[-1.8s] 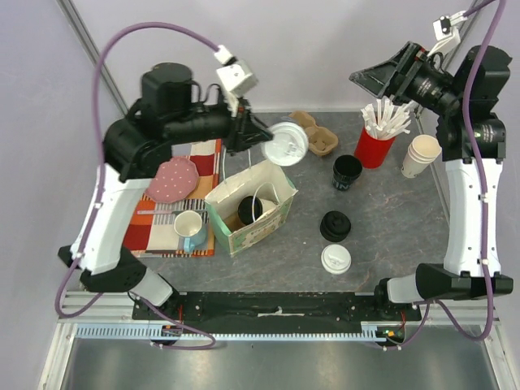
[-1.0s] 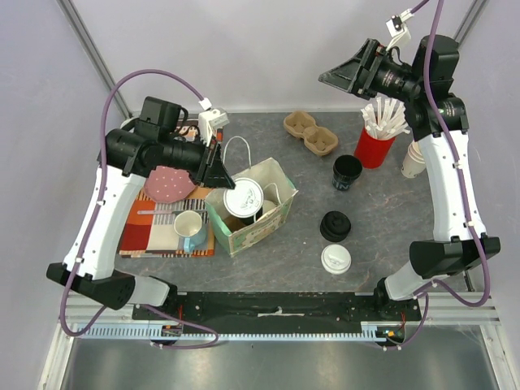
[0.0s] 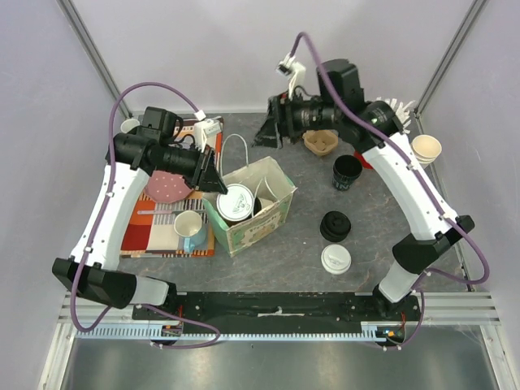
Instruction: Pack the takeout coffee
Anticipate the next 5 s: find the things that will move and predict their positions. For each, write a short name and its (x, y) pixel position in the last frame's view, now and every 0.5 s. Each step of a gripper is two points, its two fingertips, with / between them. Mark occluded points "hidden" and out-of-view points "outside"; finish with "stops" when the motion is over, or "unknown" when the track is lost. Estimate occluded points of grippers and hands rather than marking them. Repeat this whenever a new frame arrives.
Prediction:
white-lidded coffee cup: (236, 203) (235, 198) (234, 198) (233, 199) (233, 199) (232, 200) (230, 203) (227, 207) (227, 208) (226, 209) (229, 212)
robot's left gripper: (225, 189)/(226, 190) (223, 181)/(224, 183) (220, 185)/(222, 186) (220, 187)/(222, 188) (219, 188)/(221, 189) (217, 188)/(220, 189) (217, 188)/(219, 189) (218, 191)/(220, 192) (222, 188)/(224, 189) (223, 188)/(224, 189) (217, 178)/(226, 185)
robot's right gripper: (250, 143)/(263, 134) (248, 166)/(262, 157) (231, 181)/(246, 170) (226, 181)/(240, 168) (247, 169)/(265, 152) (268, 140)/(268, 140) (240, 190)/(246, 186) (234, 190)/(246, 180) (226, 198)/(237, 187) (229, 195)/(230, 195) (235, 201)/(235, 201)

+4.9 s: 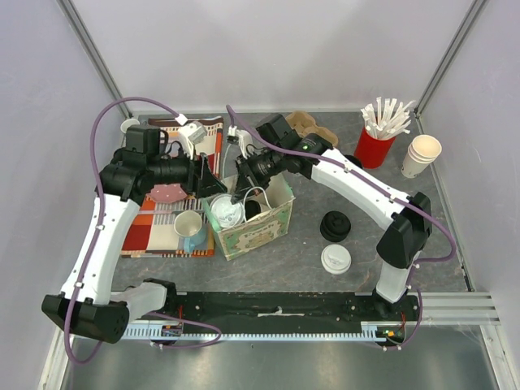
white-lidded coffee cup: (228, 212) (232, 216) (231, 217) (229, 217) hidden hidden (235, 227) (230, 233) stops
robot's left gripper: (218, 181)/(227, 188) (204, 179)/(219, 191) (217, 199)/(217, 199) (218, 200)/(218, 200) (219, 197)/(219, 197) (223, 200)/(223, 200) (225, 199)/(225, 199) (225, 203)/(225, 203) (222, 197)/(228, 206) (217, 179)/(231, 198) (215, 175)/(230, 194)
robot's right gripper: (234, 200)/(234, 200) (240, 207)/(240, 207) (234, 208)/(234, 208) (234, 213)/(235, 213) (229, 213)/(245, 206) (229, 201)/(248, 191) (238, 179)/(258, 166) (242, 146)/(265, 131) (271, 113)/(299, 104) (277, 106)/(305, 100) (283, 99)/(310, 95)

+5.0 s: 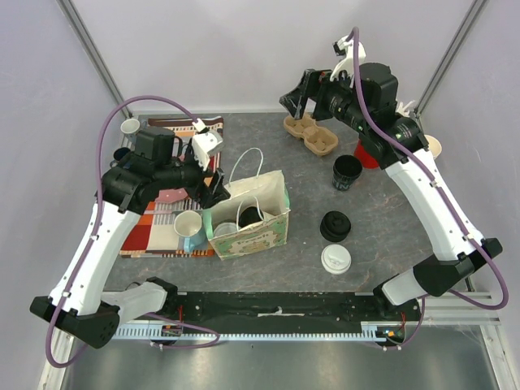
white-lidded coffee cup: (228, 234) (228, 234) (228, 234) (229, 226) (231, 229) (233, 237) (234, 236) (234, 236) hidden (248, 236) hidden
green paper bag: (248, 216) (248, 216) (248, 218) (249, 217) (250, 220) (251, 223) (251, 222) (251, 221) (259, 222) stops
black-lidded coffee cup: (258, 219) (258, 219) (259, 219) (264, 217) (262, 221) (261, 225) (262, 224) (263, 223) (272, 221) (275, 221) hidden
robot's left gripper: (214, 175)/(230, 194) (214, 184)/(229, 201) (225, 202)/(225, 202) (224, 197)/(224, 197) (229, 199)/(229, 199) (229, 206)/(229, 206) (235, 205)/(235, 205) stops
robot's right gripper: (282, 99)/(309, 94) (258, 148)/(277, 136) (264, 173)/(267, 170) (256, 222)/(256, 222) (256, 219)/(256, 219) (258, 214)/(258, 214) (247, 221)/(247, 221) (250, 219)/(250, 219) (268, 223)/(268, 223) (280, 214)/(280, 214) (287, 206)/(287, 206)

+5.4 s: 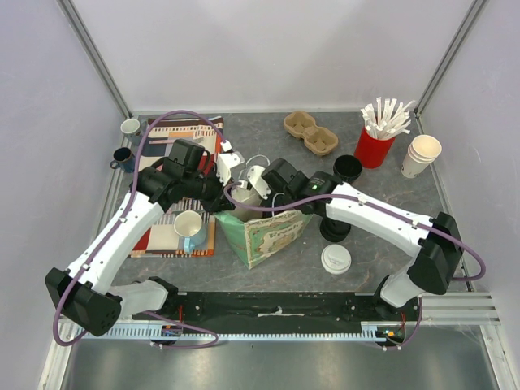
white-lidded coffee cup: hidden (243, 232) (241, 234) (233, 235) (237, 235) (242, 237) (243, 237) (244, 240) stops
black-lidded coffee cup: hidden (279, 219) (278, 223) (266, 222) (269, 222) (273, 223) (274, 223) (271, 223) (270, 223) (266, 221) (264, 221)
white wrapped straw: (385, 125) (385, 125) (385, 125) (385, 125) (385, 125) (385, 125) (385, 125) (385, 125) (385, 125) (387, 107) (367, 36)
robot's left gripper: (235, 207)/(235, 207) (237, 202)/(237, 202) (237, 206)/(237, 206) (229, 204)/(229, 204) (235, 206)/(235, 206) (238, 207)/(238, 207) (238, 207)/(238, 207) (235, 210)/(239, 215) (239, 199)/(245, 205) (233, 200)/(240, 207) (241, 187)/(247, 199)
robot's right gripper: (281, 207)/(281, 207) (270, 203)/(270, 203) (265, 200)/(265, 200) (251, 211)/(251, 211) (245, 201)/(245, 201) (259, 140)/(268, 131) (373, 90)/(391, 94) (385, 110)/(402, 113) (387, 110)/(389, 110) (399, 81)/(399, 81) (415, 12)/(415, 12)

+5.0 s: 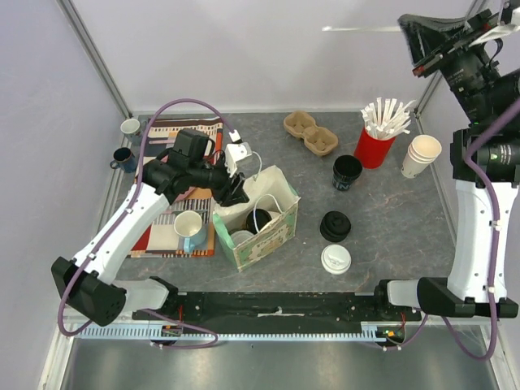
white wrapped straw: (366, 29) (282, 163) (277, 202) (271, 218) stops
white wrapped straw: (392, 124) (392, 124) (392, 124) (392, 124) (392, 124) (392, 124) (394, 124) (396, 120) (402, 103) (362, 75) (266, 176)
robot's left gripper: (242, 186)/(248, 198) (237, 189)/(242, 197) (237, 189)/(241, 197) (237, 193)/(241, 200) (236, 196)/(240, 204) stops
robot's right gripper: (405, 15)/(405, 15) (298, 141)/(298, 141) (281, 161)/(291, 147) (392, 83)/(419, 88) (401, 109)/(413, 114) (408, 107)/(412, 108) (408, 103)/(412, 104) (409, 99)/(409, 99) (421, 75)/(421, 75) (385, 53)/(385, 53) (284, 151)/(284, 151)

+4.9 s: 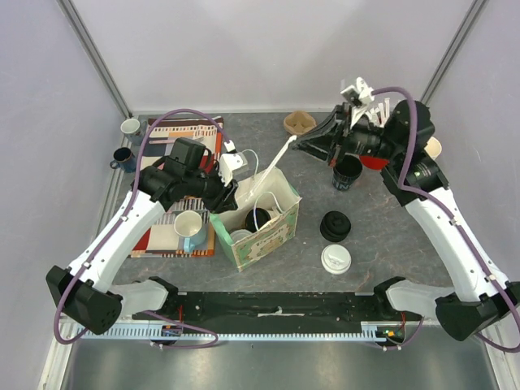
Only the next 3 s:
white wrapped straw: (271, 168) (263, 184) (262, 190) (261, 195) stops
robot's left gripper: (233, 199)/(237, 207) (233, 199)/(237, 206) (232, 198)/(237, 207) (223, 188)/(237, 211) (207, 176)/(229, 198) (151, 196)/(182, 195) (156, 212)/(184, 207)
robot's right gripper: (291, 143)/(291, 143) (256, 167)/(256, 167) (255, 175)/(262, 162) (266, 149)/(285, 127) (310, 115)/(340, 100) (344, 154)/(374, 154) (353, 172)/(381, 177)

